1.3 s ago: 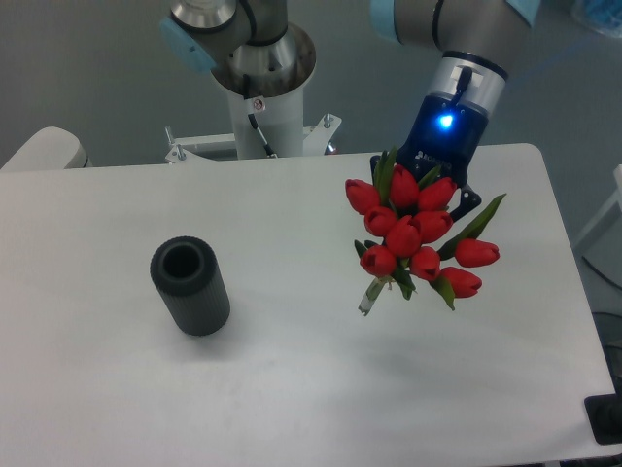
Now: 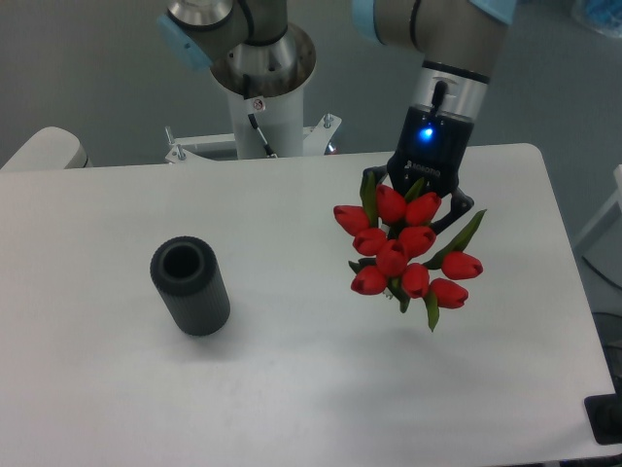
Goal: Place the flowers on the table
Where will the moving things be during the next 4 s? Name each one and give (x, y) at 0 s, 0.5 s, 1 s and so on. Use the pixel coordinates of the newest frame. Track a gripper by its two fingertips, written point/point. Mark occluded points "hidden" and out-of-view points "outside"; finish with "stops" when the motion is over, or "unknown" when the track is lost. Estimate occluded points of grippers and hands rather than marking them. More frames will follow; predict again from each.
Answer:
bouquet of red tulips: (407, 247) (385, 245) (361, 277) (344, 307) (342, 322) (341, 335) (342, 340) stops
gripper: (403, 263)/(384, 256) (400, 245)/(383, 240) (376, 263)/(362, 257) (365, 291)/(355, 282) (357, 311)/(347, 301) (360, 323)/(349, 311) (401, 348)/(365, 314) (448, 343)/(401, 303) (521, 288)/(476, 244)

